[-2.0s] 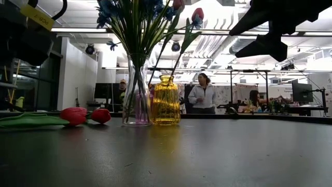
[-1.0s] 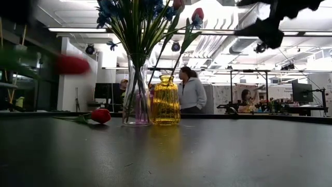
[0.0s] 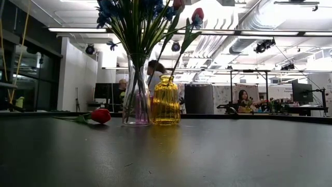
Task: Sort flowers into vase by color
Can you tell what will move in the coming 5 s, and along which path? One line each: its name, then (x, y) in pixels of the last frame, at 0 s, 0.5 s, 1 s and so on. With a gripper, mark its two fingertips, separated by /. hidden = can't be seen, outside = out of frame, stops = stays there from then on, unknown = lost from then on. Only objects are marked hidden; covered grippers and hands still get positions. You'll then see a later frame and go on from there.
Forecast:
red tulip: hidden hidden hidden hidden hidden hidden hidden (186, 32) (186, 37) (187, 42) (187, 44)
right gripper: outside outside outside outside outside outside outside (190, 11)/(192, 17) (200, 10)/(201, 21) (210, 8)/(211, 25) (216, 9)/(217, 24)

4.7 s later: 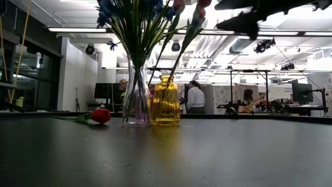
left gripper: outside outside outside (55, 105)/(64, 108) (28, 106)/(35, 107) (20, 93)/(28, 95) (27, 71)/(37, 75) (37, 62)/(47, 67) (70, 97)/(72, 97) (67, 109)/(76, 110) (67, 119)/(75, 119)
right gripper: (214, 8)/(216, 26) (217, 11)/(219, 22) (221, 13)/(222, 18) (223, 15)/(224, 16) stops

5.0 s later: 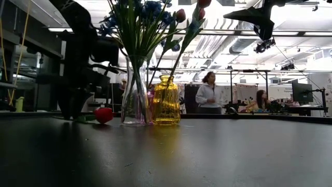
red tulip: (89, 116) (76, 109) (62, 102) (49, 95) hidden hidden hidden hidden hidden (221, 17) (222, 27)
left gripper: (67, 119)/(75, 119) (54, 116)/(60, 116) (41, 113)/(46, 113) (28, 110)/(32, 110) outside outside outside outside outside outside outside
right gripper: (223, 16)/(224, 17) (223, 16)/(224, 17) (223, 17)/(224, 18) (223, 18)/(224, 19) (223, 18)/(224, 19) (223, 18)/(224, 19) (223, 9)/(224, 10) (226, 5)/(227, 6) (229, 3)/(230, 4) (231, 2)/(232, 3) (231, 6)/(232, 7)

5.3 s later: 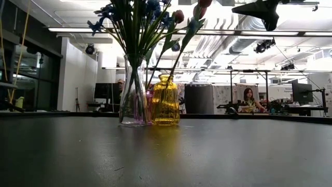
red tulip: (187, 44) (187, 44) (188, 44) (189, 44) (189, 44) (189, 44) (189, 44) (194, 42) (191, 49) (72, 99) (70, 119)
red tulip: hidden (175, 26) (167, 24) (163, 26) (165, 28) (163, 30) (161, 31) (159, 31) (154, 30) (149, 34) (149, 34)
red tulip: (184, 50) (184, 50) (185, 50) (186, 50) (186, 50) (186, 50) (186, 49) (191, 46) (189, 55) (77, 109) (86, 115)
yellow glass vase: (165, 101) (165, 101) (166, 101) (167, 101) (167, 101) (167, 101) (167, 101) (168, 100) (173, 100) (178, 106) (182, 111)
right gripper: (231, 9)/(232, 11) (234, 13)/(234, 22) (235, 7)/(236, 27) (236, 10)/(236, 29) (236, 11)/(236, 29) (235, 11)/(236, 29) (235, 12)/(236, 27) (233, 15)/(233, 17) (231, 8)/(232, 10) (230, 8)/(230, 14) (218, 17)/(215, 39)

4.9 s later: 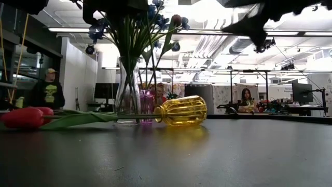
red tulip: (70, 118) (69, 119) (69, 119) (69, 119) (69, 119) (69, 119) (69, 119) (69, 119) (69, 119) (70, 112) (73, 106)
red tulip: (149, 34) (149, 34) (149, 35) (149, 35) (148, 35) (148, 35) (148, 35) (143, 33) (139, 30) (122, 29) (116, 23)
red tulip: (86, 115) (86, 115) (86, 115) (86, 115) (86, 115) (86, 115) (86, 115) (86, 115) (86, 115) (85, 108) (85, 102)
yellow glass vase: (182, 111) (182, 111) (182, 111) (182, 111) (182, 111) (186, 111) (188, 112) (188, 112) (188, 112) (186, 98) (189, 85)
right gripper: (224, 4)/(221, 30) (199, 52)/(195, 62) (180, 76)/(178, 74) (179, 76)/(174, 74) (191, 103)/(180, 97) (190, 115)/(176, 105) (185, 121)/(174, 109) (183, 122)/(173, 110) (183, 121)/(174, 110) (180, 101)/(174, 93) (183, 83)/(176, 79)

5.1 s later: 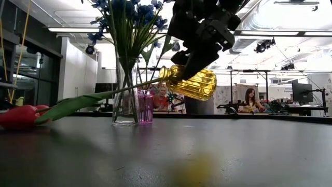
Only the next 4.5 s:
red tulip: (115, 22) (124, 20) hidden hidden hidden hidden hidden hidden hidden hidden
yellow glass vase: (189, 82) (189, 82) (190, 82) (190, 82) (190, 82) (191, 82) (192, 82) (193, 83) (196, 84) (198, 84)

